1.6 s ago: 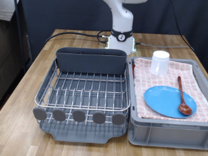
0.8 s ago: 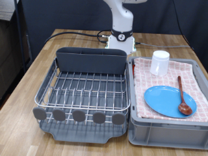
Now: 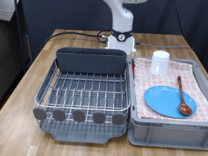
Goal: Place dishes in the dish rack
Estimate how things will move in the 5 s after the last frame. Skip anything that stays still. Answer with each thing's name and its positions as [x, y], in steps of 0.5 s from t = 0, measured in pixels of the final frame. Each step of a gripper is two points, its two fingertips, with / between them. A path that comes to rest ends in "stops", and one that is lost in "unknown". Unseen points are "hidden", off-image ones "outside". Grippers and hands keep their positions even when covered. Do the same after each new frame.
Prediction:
robot gripper: outside outside [173, 40]/[202, 43] [173, 46]/[203, 50] [175, 57]/[203, 61] [176, 68]/[204, 72] [175, 77]/[203, 81] [173, 84]/[201, 88] [171, 88]/[198, 93] [168, 90]/[195, 96] [165, 92]/[192, 99]

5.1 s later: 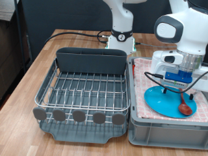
brown wooden spoon: [183, 99] [182, 99] [181, 95] [180, 90] [176, 75] [173, 59] [162, 52] [148, 47] [136, 44] [124, 43] [113, 42]
robot gripper: [164, 93]/[191, 99] [166, 95]/[186, 99] [170, 94]/[183, 97] [177, 93]/[182, 94] [174, 77]/[178, 78] [170, 61]/[175, 62] [162, 53]/[166, 55] [149, 49]/[152, 51] [137, 47]/[138, 49] [123, 46]/[124, 49] [110, 45]/[110, 47]

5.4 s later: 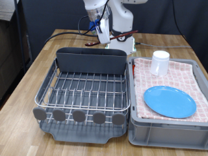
brown wooden spoon: [109, 39] [113, 39] [113, 40] [108, 45] [105, 50] [101, 55] [100, 57] stops
robot gripper: [106, 42]/[107, 45] [111, 41]/[112, 43] [112, 42]/[113, 44] [107, 44]/[108, 47] [106, 40]/[106, 47] [105, 36]/[105, 47] [110, 33]/[115, 44] [120, 30]/[133, 40] [130, 38]/[147, 46] [140, 47]/[161, 54] [148, 56]/[172, 62]

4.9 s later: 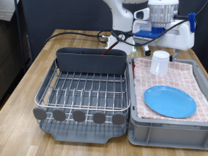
blue plate: [170, 102] [170, 102] [170, 102] [170, 102] [170, 102] [170, 102] [170, 102] [170, 102] [170, 102] [172, 102] [175, 103]
robot gripper: [148, 55]/[172, 61] [149, 62]/[172, 67] [150, 69]/[172, 73] [151, 75]/[172, 79] [151, 80]/[170, 84] [149, 81]/[168, 86] [147, 83]/[167, 87] [148, 85]/[167, 89] [148, 87]/[168, 91] [151, 88]/[166, 92] [154, 89]/[164, 91]

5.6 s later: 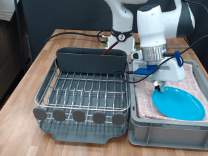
blue plate: [178, 104] [178, 103] [175, 100] [165, 91] [153, 78] [142, 62] [109, 50] [93, 46] [82, 41] [75, 38] [74, 43]
robot gripper: [158, 90]/[160, 91] [157, 87]/[160, 88] [157, 81]/[159, 82] [151, 69]/[154, 71] [143, 54]/[145, 56] [133, 39]/[136, 40] [105, 26]/[107, 28] [89, 22]/[91, 24] [80, 16]/[82, 17] [73, 12]/[75, 14] [73, 17]/[75, 19]

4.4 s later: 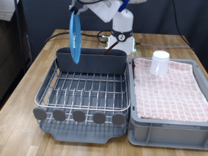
blue plate: [75, 37] [75, 41] [69, 51] [63, 58] [57, 66] [57, 73] [58, 76] [61, 78] [61, 79] [61, 80] [58, 81]
robot gripper: [73, 12]/[75, 13] [74, 15]/[76, 17] [68, 26]/[71, 28] [61, 35]/[64, 37] [55, 44]/[57, 45] [54, 51]/[56, 53] [55, 55]/[57, 57] [57, 57]/[59, 58] [57, 58]/[60, 59] [56, 57]/[62, 61] [52, 54]/[67, 63]

